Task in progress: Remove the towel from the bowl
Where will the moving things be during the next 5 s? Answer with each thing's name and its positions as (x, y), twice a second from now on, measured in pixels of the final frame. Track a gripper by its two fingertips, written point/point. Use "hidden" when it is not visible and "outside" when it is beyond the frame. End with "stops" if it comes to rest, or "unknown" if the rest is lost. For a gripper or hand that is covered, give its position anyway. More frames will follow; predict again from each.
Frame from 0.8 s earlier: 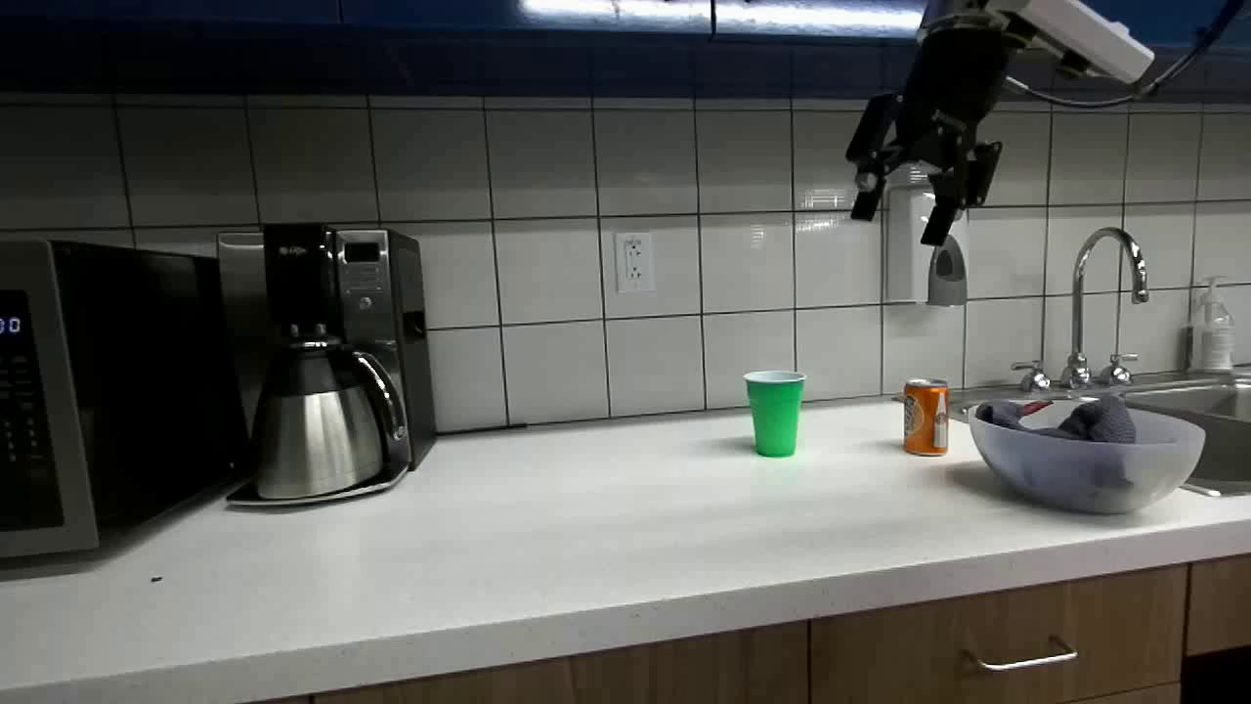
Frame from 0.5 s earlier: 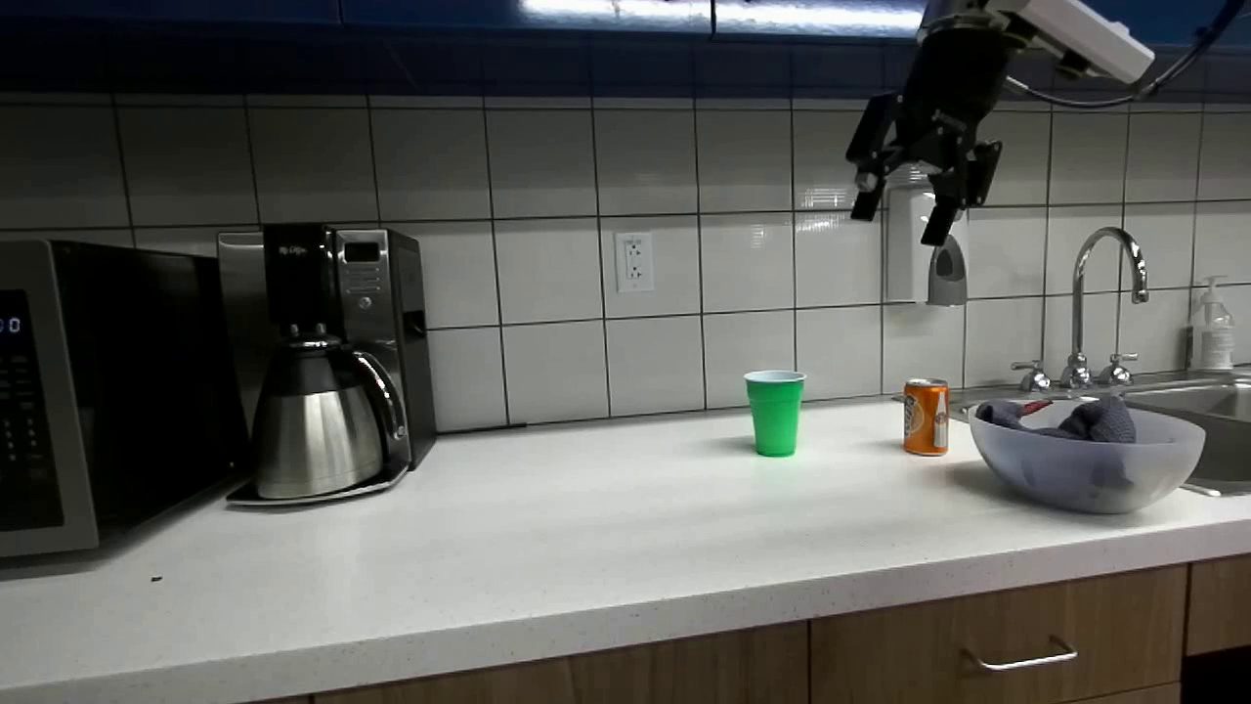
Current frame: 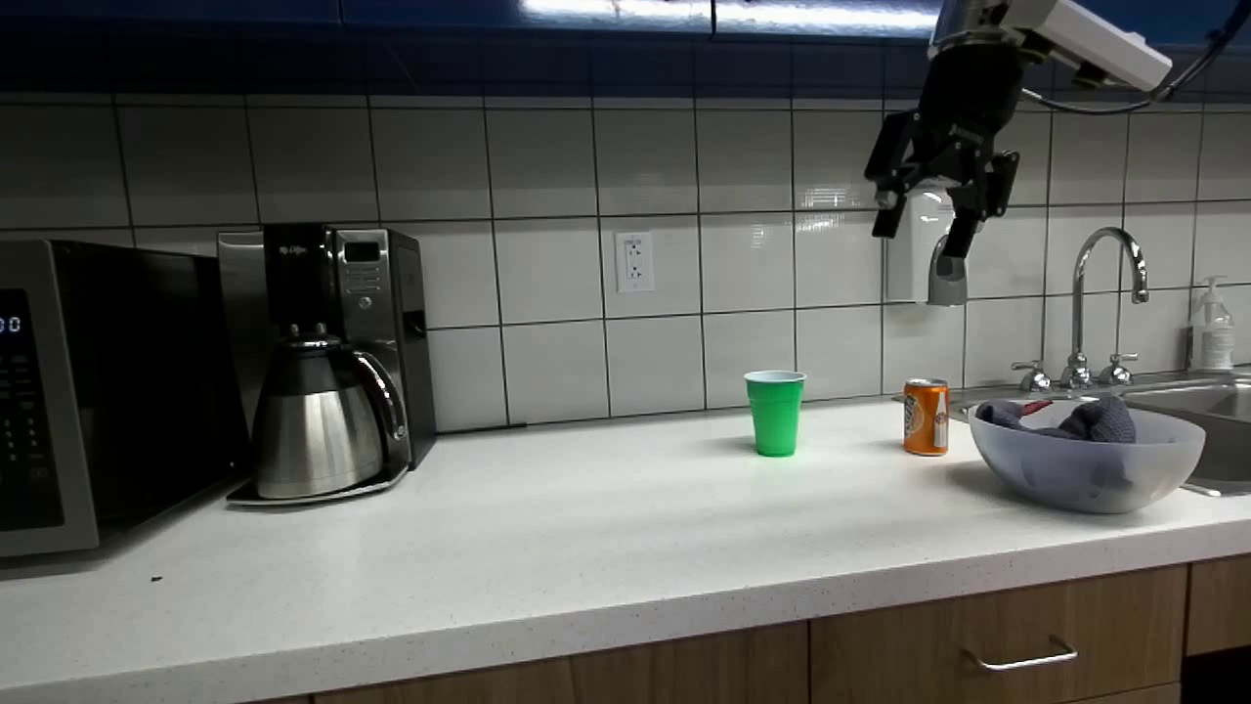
dark gray towel: (1071, 448) (1071, 448) (1071, 448) (1071, 448) (1071, 448) (1072, 448) (1074, 448) (1075, 448) (1074, 440) (1068, 412) (1063, 383)
gripper: (949, 258)/(888, 240) (1021, 269)/(960, 263) (1110, 289)/(1047, 286) (1181, 340)/(1119, 341) (1139, 386)/(1086, 388) (1123, 417)/(1073, 420) (1149, 422)/(1096, 425) (1122, 438)/(1083, 438) (1095, 448)/(1087, 448) (1073, 422)/(1070, 422) (1040, 340)/(1037, 340)

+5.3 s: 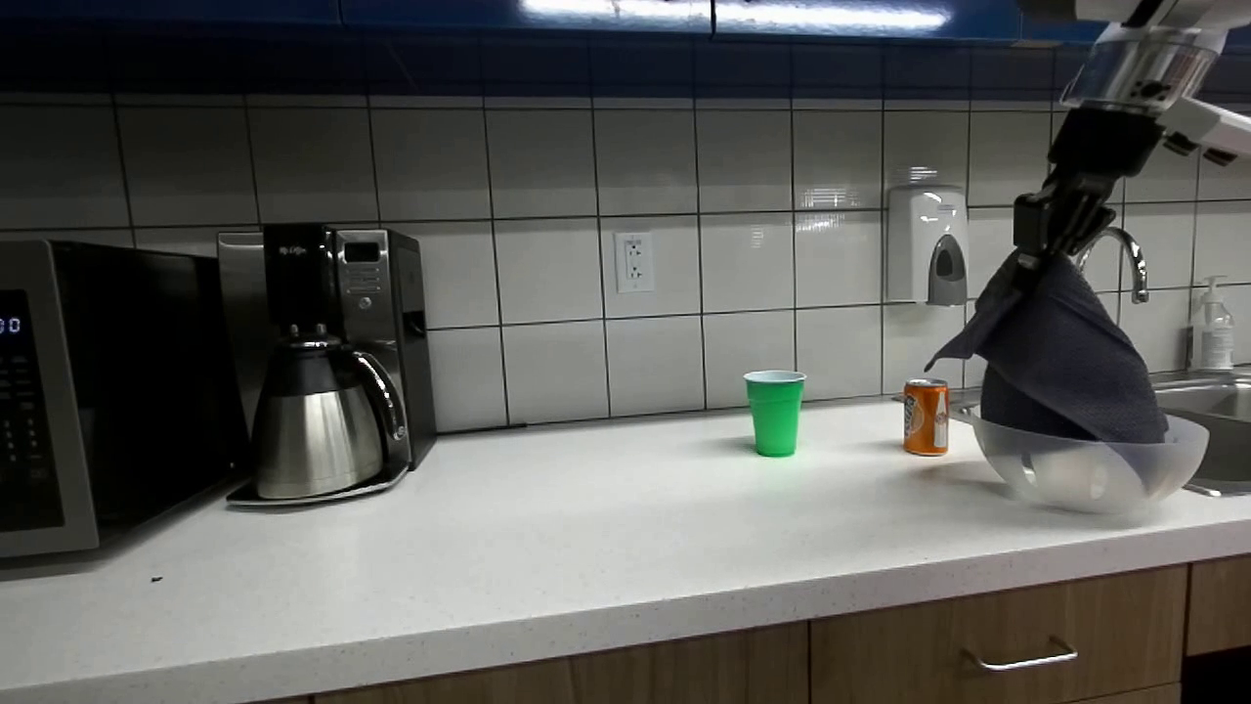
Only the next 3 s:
dark gray towel: (1059, 364) (1012, 314) (931, 307) (882, 355) (893, 437) (902, 486) (903, 485)
gripper: (1025, 290)/(1022, 290) (982, 222)/(980, 222) (905, 214)/(902, 214) (853, 269)/(851, 269) (862, 346)/(860, 346) (873, 365)/(852, 366) (865, 325)/(835, 322)

